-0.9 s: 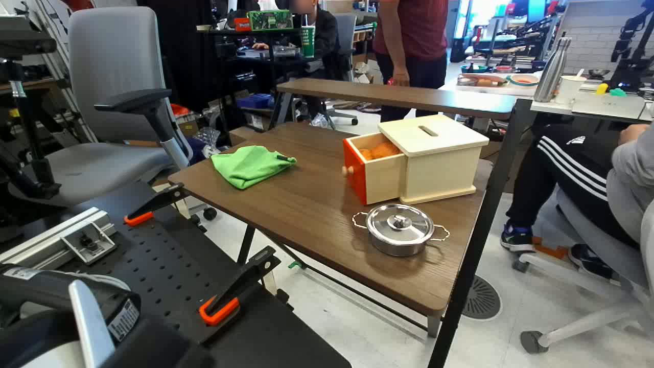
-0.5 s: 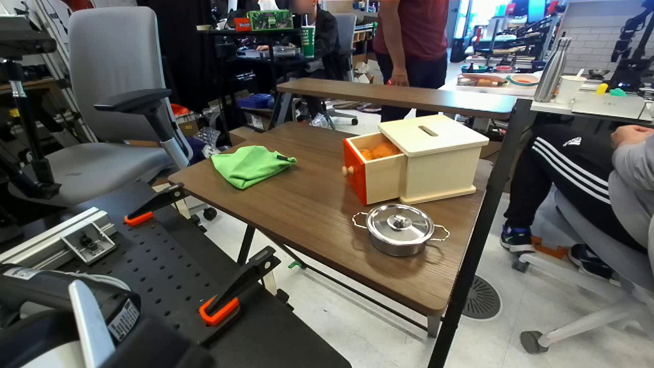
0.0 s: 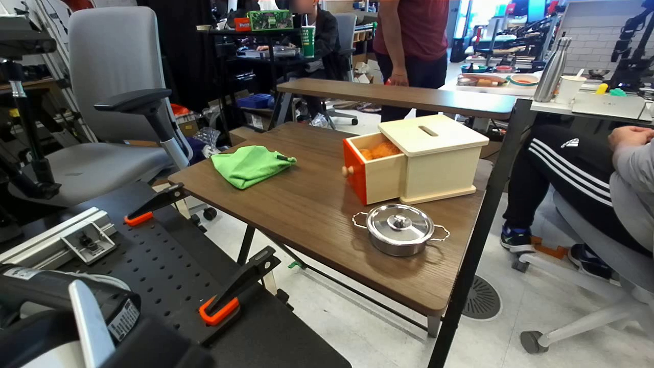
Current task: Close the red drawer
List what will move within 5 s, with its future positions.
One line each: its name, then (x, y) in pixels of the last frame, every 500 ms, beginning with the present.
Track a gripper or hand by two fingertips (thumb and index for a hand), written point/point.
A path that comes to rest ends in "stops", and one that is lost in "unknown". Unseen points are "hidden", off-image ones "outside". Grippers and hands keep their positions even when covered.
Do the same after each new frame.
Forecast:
red-fronted wooden drawer: (380, 168) (380, 168) (380, 168) (380, 168) (380, 168) (380, 168) (380, 168) (382, 168) (386, 167) (395, 166) (410, 163)
human hand on the left: (392, 84)/(402, 89) (393, 83)/(402, 88) (394, 83)/(403, 88) (395, 82)/(404, 87) (395, 81)/(404, 86) (396, 81)/(405, 86) (398, 81)/(407, 86) (403, 82)/(411, 88) (409, 81)/(415, 87) (408, 81)/(414, 87) outside
gripper: outside outside (238, 8)/(236, 5) (248, 99)/(255, 82) (285, 145)/(284, 125) (316, 160)/(310, 142) (336, 159)/(327, 143) (354, 163)/(343, 147) (357, 163)/(345, 148) (367, 162)/(355, 146) (384, 161)/(373, 144)

